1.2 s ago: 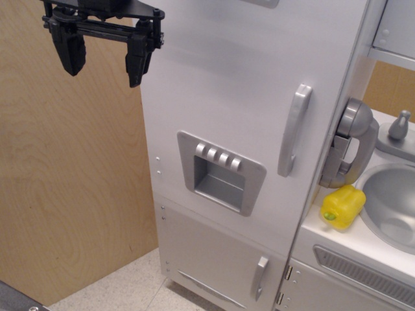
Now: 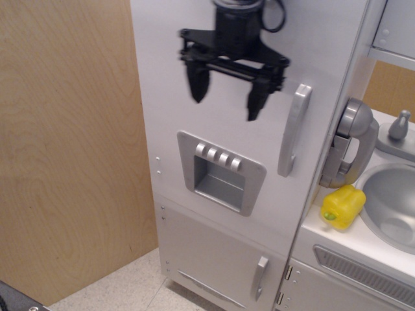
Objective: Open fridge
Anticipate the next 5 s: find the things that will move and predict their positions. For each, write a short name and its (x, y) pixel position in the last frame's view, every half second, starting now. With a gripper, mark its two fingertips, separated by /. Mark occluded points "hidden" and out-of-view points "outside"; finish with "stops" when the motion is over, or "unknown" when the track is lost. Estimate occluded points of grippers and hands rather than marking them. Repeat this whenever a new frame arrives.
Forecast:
white fridge door with handle and dispenser: (235, 105) (235, 105) (235, 105) (234, 105) (230, 109) (225, 113) (225, 113) (225, 113) (224, 114) (220, 116) (197, 121)
black robot gripper: (198, 102)/(251, 121) (233, 107)/(283, 125) (258, 113)/(303, 129) (269, 127)/(299, 137) (262, 149)/(280, 155) (237, 164)/(268, 180) (217, 172)/(270, 203) (297, 191)/(353, 228) (319, 184)/(370, 219) (303, 167)/(351, 200) (264, 155)/(310, 186)

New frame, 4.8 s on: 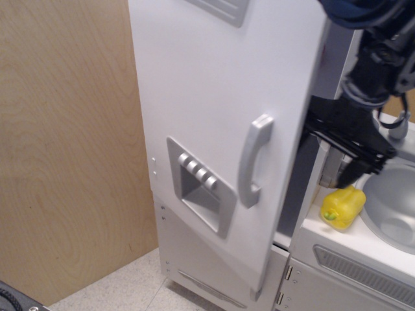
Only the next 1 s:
white fridge door with handle and dispenser: (219, 118) (165, 125) (112, 133)
black robot gripper: (293, 157)/(339, 189) (220, 152)/(267, 182) (147, 147)/(194, 175)

